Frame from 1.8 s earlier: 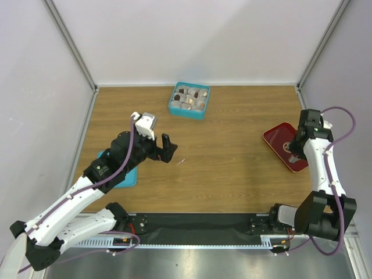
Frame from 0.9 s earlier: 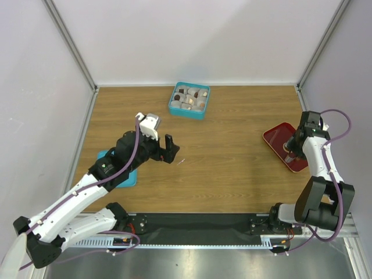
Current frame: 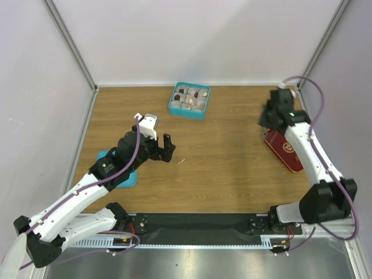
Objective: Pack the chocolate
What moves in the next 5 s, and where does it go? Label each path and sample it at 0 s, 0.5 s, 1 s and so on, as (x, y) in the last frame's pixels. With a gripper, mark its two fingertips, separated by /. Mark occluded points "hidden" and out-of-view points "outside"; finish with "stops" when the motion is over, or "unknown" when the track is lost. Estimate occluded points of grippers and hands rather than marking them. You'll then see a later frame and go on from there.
metal tongs: (269, 128) (195, 100) (190, 106) (187, 113) (188, 115) (194, 106) (221, 115) (244, 138) (245, 151) (239, 154) (235, 153)
robot's left gripper: (154, 140)/(174, 145) (133, 135)/(156, 137) (129, 135)/(152, 136) (128, 136)/(151, 137) (127, 136)/(150, 138) (128, 136)/(151, 138) (143, 135)/(164, 138) (159, 135)/(178, 137) (158, 137)/(177, 139) (156, 137)/(175, 139) (152, 136)/(172, 138)
robot's right gripper: (260, 122)/(266, 124) (194, 103)/(198, 102) (184, 110)/(189, 110) (185, 118)/(190, 117) (185, 120)/(191, 119) (188, 113)/(194, 112) (224, 107)/(231, 107) (244, 144)/(251, 145) (242, 154)/(250, 155) (235, 157)/(243, 157) (231, 160)/(244, 160)

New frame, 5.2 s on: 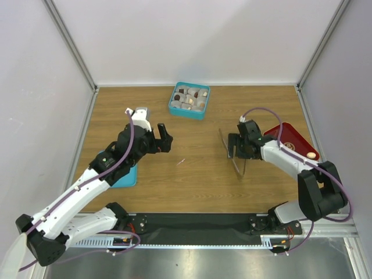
teal box lid: (116, 169) (116, 169) (116, 169) (116, 169) (117, 169) (123, 169) (145, 155) (172, 141) (178, 162) (178, 165) (181, 163)
robot's left gripper: (151, 137)/(171, 137) (141, 144)/(161, 143) (135, 158)/(147, 156) (136, 164)/(147, 163) (133, 161)/(142, 160) (143, 163)/(144, 163) (161, 150)/(161, 150) (180, 138)/(180, 138) (183, 162)/(183, 162) (182, 166)/(182, 166) (184, 165)/(184, 165)
robot's right gripper: (229, 156)/(246, 156) (233, 137)/(251, 139) (238, 134)/(256, 134) (238, 137)/(255, 137) (236, 138)/(254, 138) (236, 139)/(253, 139) (227, 140)/(243, 140) (214, 131)/(222, 125) (203, 137)/(199, 118) (197, 157)/(188, 141) (192, 156)/(183, 141)

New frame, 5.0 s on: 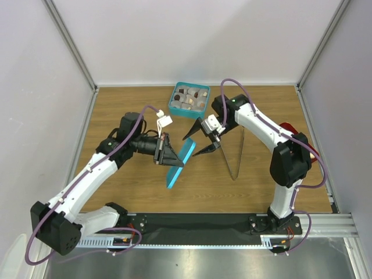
teal box lid: (181, 163) (176, 150) (167, 91) (175, 60) (203, 65) (198, 76) (193, 86) (190, 92) stops
robot's left gripper: (184, 165)/(184, 165) (173, 132)/(181, 136) (130, 91)/(149, 92) (138, 90)/(157, 97) (157, 94)/(170, 94) (165, 89)/(176, 89) (166, 93)/(176, 92) (167, 98)/(176, 97) stops
robot's right gripper: (192, 156)/(183, 141) (189, 143)/(188, 141) (189, 90)/(188, 87) (196, 41)/(197, 40) (216, 60)/(217, 61) (207, 78)/(208, 79) (203, 85)/(203, 86) (203, 88)/(203, 89) stops

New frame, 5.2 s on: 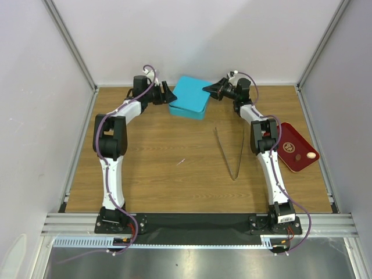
robot's right gripper: (203, 90)/(203, 91) (203, 91)/(203, 92) (203, 91)/(203, 94) (206, 88)/(206, 92) (208, 88)/(208, 89) (207, 86)/(207, 86) (202, 88)/(202, 89) (201, 90)/(201, 91) (203, 90)/(203, 93) (209, 87)/(209, 91) (215, 91)/(215, 92)

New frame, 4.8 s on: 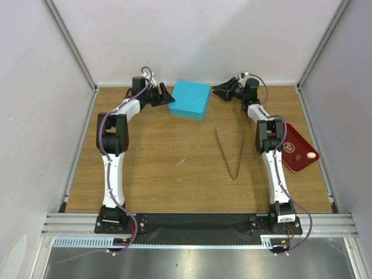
robot's left gripper: (166, 103)/(175, 100) (168, 102)/(176, 99) (168, 99)/(176, 96) (170, 97)/(177, 93) (169, 97)/(176, 94) (174, 88)/(179, 87) (177, 93)/(182, 92) (175, 93)/(182, 92) (174, 92)/(181, 90) (162, 86)/(171, 84) (173, 96)/(180, 94)
robot's right gripper: (213, 88)/(213, 92) (215, 85)/(215, 86) (198, 88)/(198, 88) (207, 89)/(207, 89) (205, 87)/(205, 87) (203, 87)/(203, 87) (203, 96)/(203, 96) (201, 120)/(201, 120) (202, 114)/(202, 114) (199, 109)/(199, 109) (203, 87)/(203, 87)

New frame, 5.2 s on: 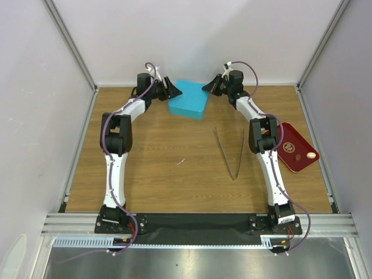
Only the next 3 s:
robot's left gripper: (176, 95)/(182, 93) (176, 95)/(183, 93) (177, 95)/(184, 93) (179, 92)/(184, 90) (181, 76)/(181, 76) (179, 88)/(179, 88) (167, 70)/(181, 70)
robot's right gripper: (203, 89)/(203, 89) (202, 86)/(202, 86) (203, 88)/(203, 88) (207, 87)/(207, 87) (199, 93)/(199, 93) (200, 93)/(200, 93) (211, 79)/(227, 82)

